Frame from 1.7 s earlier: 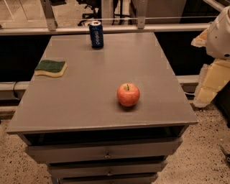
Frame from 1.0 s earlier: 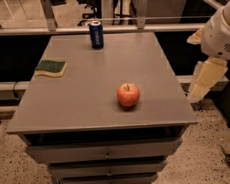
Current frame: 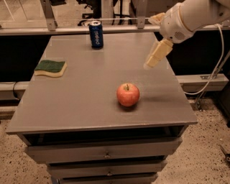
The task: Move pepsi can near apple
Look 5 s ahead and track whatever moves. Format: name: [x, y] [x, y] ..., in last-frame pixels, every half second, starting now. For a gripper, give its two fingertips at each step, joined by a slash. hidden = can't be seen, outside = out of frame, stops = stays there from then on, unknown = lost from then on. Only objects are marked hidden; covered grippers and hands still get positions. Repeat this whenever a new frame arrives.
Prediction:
blue pepsi can: [96, 35] [96, 35] [96, 35] [96, 35] [96, 35] [96, 35] [96, 35] [96, 35] [96, 35] [99, 31] [103, 28]
robot gripper: [146, 67]/[149, 20] [139, 61]/[143, 17] [130, 55]/[138, 14] [120, 48]/[133, 11] [109, 41]/[129, 8] [100, 37]/[121, 8] [90, 37]/[110, 12] [83, 38]/[101, 17] [86, 39]/[96, 24] [91, 33]/[98, 23] [96, 29]/[102, 21]

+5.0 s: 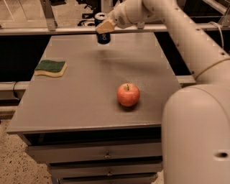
blue pepsi can: [103, 28] [107, 34] [111, 39] [115, 44] [129, 47] [148, 50] [158, 58] [160, 69] [155, 82] [153, 87] [152, 87]
robot gripper: [96, 29]/[102, 21] [100, 35]/[106, 26] [104, 41]/[110, 30] [108, 46]/[114, 34] [123, 50]/[129, 35] [142, 53]/[148, 36] [153, 61]/[159, 44] [156, 73]/[161, 55] [152, 86]/[154, 67] [151, 91]/[152, 71] [150, 92]/[151, 72]

